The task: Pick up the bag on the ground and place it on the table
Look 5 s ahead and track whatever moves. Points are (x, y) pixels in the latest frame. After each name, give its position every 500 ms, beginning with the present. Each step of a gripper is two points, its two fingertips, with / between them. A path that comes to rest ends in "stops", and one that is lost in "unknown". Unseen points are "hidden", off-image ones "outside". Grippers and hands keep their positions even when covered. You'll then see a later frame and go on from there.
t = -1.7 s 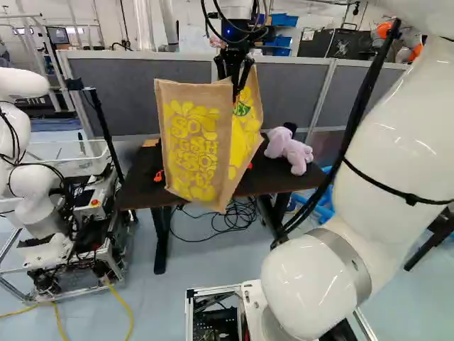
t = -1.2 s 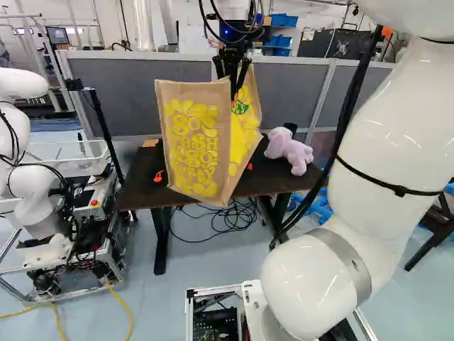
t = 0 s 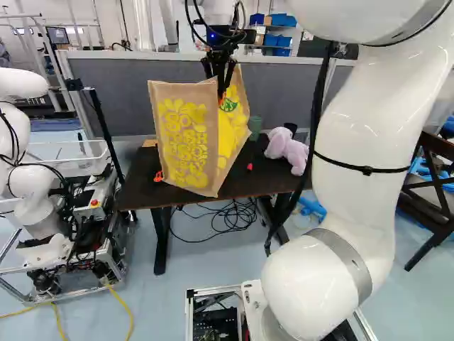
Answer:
brown shopping bag with yellow print: (199, 132) (199, 137) (199, 143) (198, 148) (197, 153) (196, 156) (196, 159) (197, 162) stops
robot's right gripper: (219, 106)/(220, 106) (217, 113)/(218, 114) (213, 120)/(214, 120) (207, 124)/(208, 124) (207, 131)/(208, 131) (206, 132)/(207, 132) (206, 137)/(207, 137) (205, 139)/(207, 139) (196, 138)/(216, 137) (192, 132)/(221, 131) (194, 126)/(224, 125)

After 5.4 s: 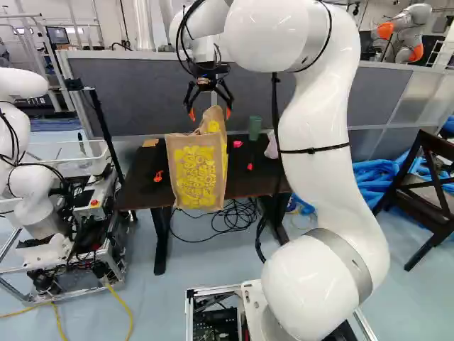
brown shopping bag with yellow print: (198, 163) (198, 163) (198, 162) (198, 160) (198, 153) (199, 146) (199, 141) (200, 135) stops
robot's right gripper: (196, 121)/(227, 120) (196, 113)/(228, 112) stops

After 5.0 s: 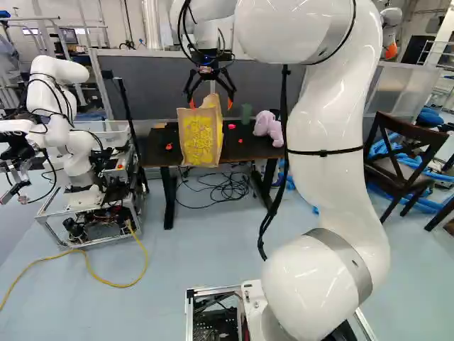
robot's right gripper: (196, 111)/(228, 110) (197, 113)/(228, 113) (199, 116)/(229, 118) (202, 121)/(231, 123) (206, 126)/(235, 129) (212, 132)/(240, 135) (218, 138)/(246, 140) (224, 143)/(253, 144) (229, 148)/(259, 148) (233, 151)/(263, 150) (234, 153)/(265, 152)

